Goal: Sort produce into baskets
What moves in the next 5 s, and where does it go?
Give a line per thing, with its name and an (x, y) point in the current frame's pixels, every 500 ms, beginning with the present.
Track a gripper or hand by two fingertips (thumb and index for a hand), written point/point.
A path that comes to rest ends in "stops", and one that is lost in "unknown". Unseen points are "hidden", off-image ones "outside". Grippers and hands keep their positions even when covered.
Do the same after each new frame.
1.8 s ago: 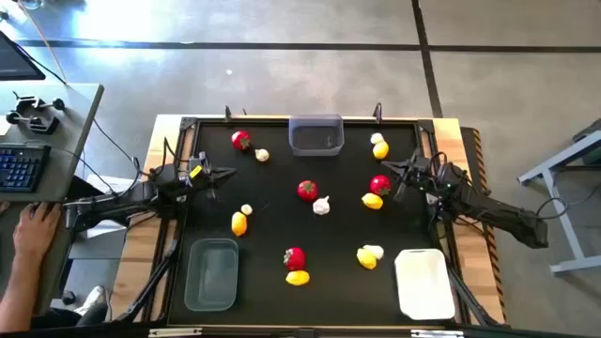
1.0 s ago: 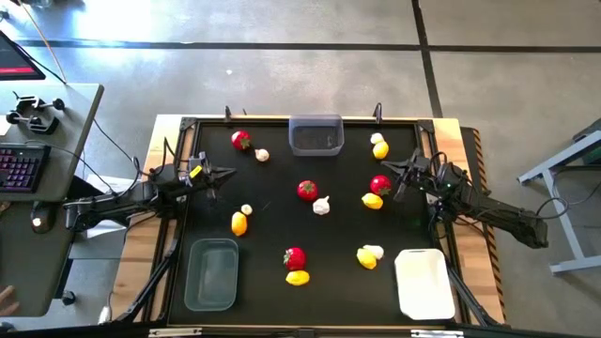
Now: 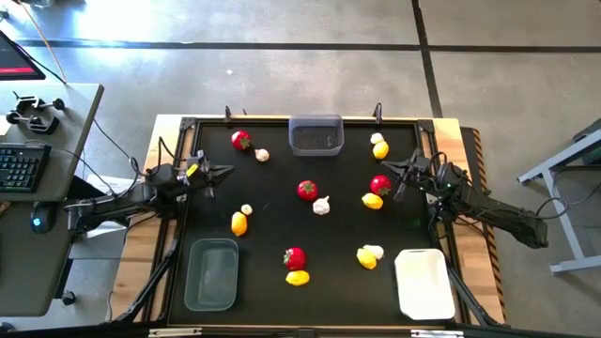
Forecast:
red tomato: (380, 185) (380, 185) (380, 185) (380, 185) (380, 185) (380, 185) hidden hidden (381, 178) (380, 169) (382, 167)
right gripper: (381, 163)/(382, 161) (381, 163)/(382, 161) (381, 163)/(382, 161) (384, 161)/(385, 159) (385, 160)/(386, 157) (379, 169)/(380, 164) (373, 183)/(374, 173) (367, 197)/(367, 181) (369, 205)/(369, 185) (375, 204)/(373, 184) (377, 205)/(375, 186)

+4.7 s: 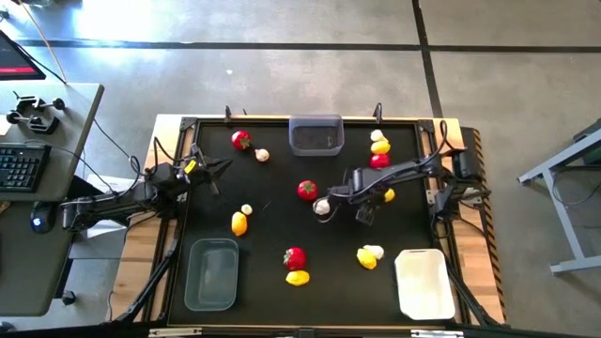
yellow lemon: (385, 195) (383, 198) (380, 200) (378, 202) hidden hidden hidden (331, 131) stops
red tomato: (379, 162) (383, 170) (387, 178) (390, 184) (392, 181) stops
right gripper: (377, 204)/(375, 183) (377, 205)/(375, 187) (377, 206)/(375, 191) (371, 199)/(369, 186) (337, 155)/(337, 142) (326, 134)/(326, 121) (328, 135)/(328, 122) (329, 137)/(329, 122) (320, 136)/(322, 119) (317, 135)/(319, 123) (316, 135)/(318, 128)
human hand: outside outside outside outside (346, 336)/(349, 328) (344, 322)/(350, 311) (342, 308)/(349, 294) (341, 308)/(347, 294) (337, 327)/(335, 317) outside outside

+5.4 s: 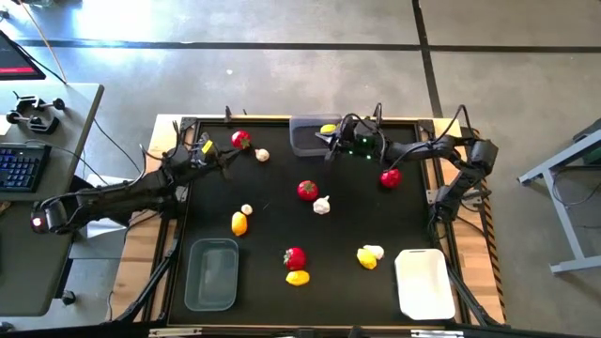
small garlic bulb: (262, 155) (262, 155) (262, 155) (262, 155) (264, 154) (271, 156) (284, 160) (292, 161) (297, 164) (298, 162) (312, 159)
left gripper: (241, 151)/(239, 148) (249, 154)/(250, 150) (255, 158)/(263, 149) (259, 161)/(269, 148) (262, 160)/(270, 149) (270, 161)/(275, 152) (281, 165)/(286, 157) (289, 167)/(294, 157) (293, 169)/(298, 161) (293, 167)/(298, 158) (297, 164)/(303, 154)
right gripper: (315, 135)/(316, 132) (313, 137)/(315, 134) (312, 140)/(313, 137) (310, 142)/(312, 140) (310, 143)/(312, 140) (310, 145)/(312, 142) (306, 158)/(308, 151) (300, 167)/(303, 153) (300, 173)/(301, 158) (300, 167)/(301, 159) (312, 164)/(314, 156)

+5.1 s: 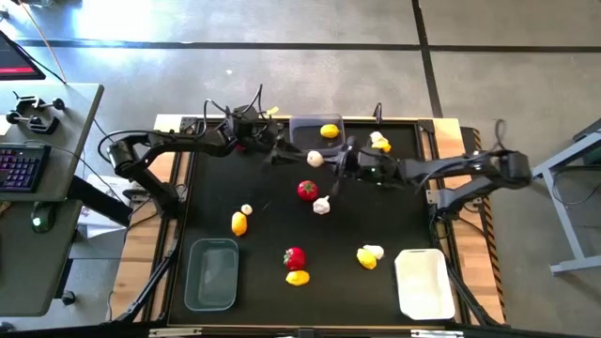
small garlic bulb: (315, 159) (347, 208) (407, 253) (417, 262) (415, 263) (414, 264) (416, 267) stops
left gripper: (298, 163)/(304, 153) (298, 162)/(301, 151) (297, 164)/(300, 153) (297, 164)/(300, 153) (297, 164)/(300, 153) (297, 164)/(300, 153) (297, 165)/(300, 154) (295, 167)/(299, 155) (294, 170)/(298, 158) (294, 174)/(298, 162) (292, 182)/(297, 174)
right gripper: (315, 163)/(316, 155) (350, 214)/(347, 204) (411, 256)/(403, 251) (421, 265)/(412, 260) (420, 266)/(411, 261) (420, 266)/(409, 264) (424, 264)/(411, 270) (391, 247)/(382, 244) (365, 215)/(361, 205) (346, 193)/(345, 182) (337, 179)/(338, 169)

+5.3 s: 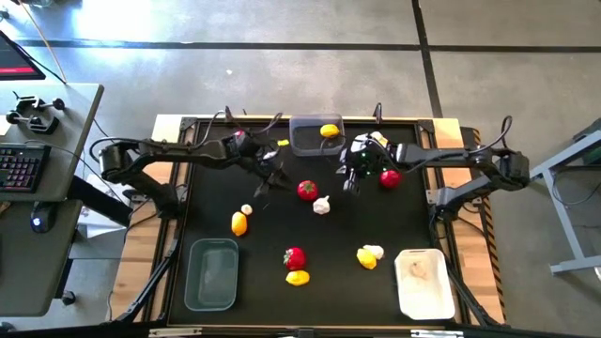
red tomato: (307, 191) (307, 191) (307, 191) (307, 191) (307, 190) (307, 189) (304, 188) (287, 189) (256, 217) (228, 241) (222, 249)
left gripper: (290, 189)/(295, 183) (289, 190)/(295, 183) (286, 199)/(296, 188) (293, 199)/(304, 185) (299, 198)/(311, 182) (301, 198)/(312, 183) (300, 196)/(310, 182) (283, 196)/(293, 183) (251, 225)/(263, 211) (225, 249)/(234, 233) (218, 258)/(228, 242)
right gripper: (336, 174)/(338, 163) (334, 171)/(337, 161) (331, 179)/(333, 168) (330, 180)/(333, 169) (330, 180)/(332, 169) (330, 180)/(332, 169) (330, 180)/(332, 169) (329, 181)/(332, 169) (325, 184)/(327, 177) (322, 197)/(326, 182) (321, 200)/(326, 182)

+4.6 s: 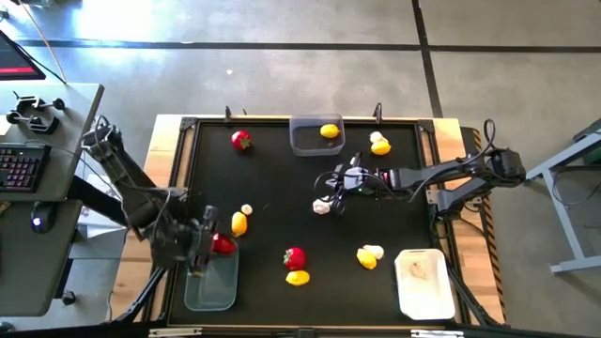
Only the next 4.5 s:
red tomato: (223, 245) (221, 250) (220, 256) stops
left gripper: (220, 253)/(228, 238) (218, 259)/(227, 243) (215, 264)/(227, 248) (213, 269)/(228, 251) (214, 269)/(232, 250) (234, 245)/(246, 231) (255, 216)/(261, 206) (271, 187)/(274, 180) (283, 168)/(285, 163) (290, 164)/(292, 161)
right gripper: (321, 200)/(326, 182) (321, 200)/(326, 182) (321, 201)/(326, 182) (321, 201)/(326, 182) (321, 201)/(326, 182) (323, 196)/(326, 179) (323, 186)/(325, 174) (320, 174)/(321, 166) (318, 167)/(319, 163) (316, 169)/(318, 166)

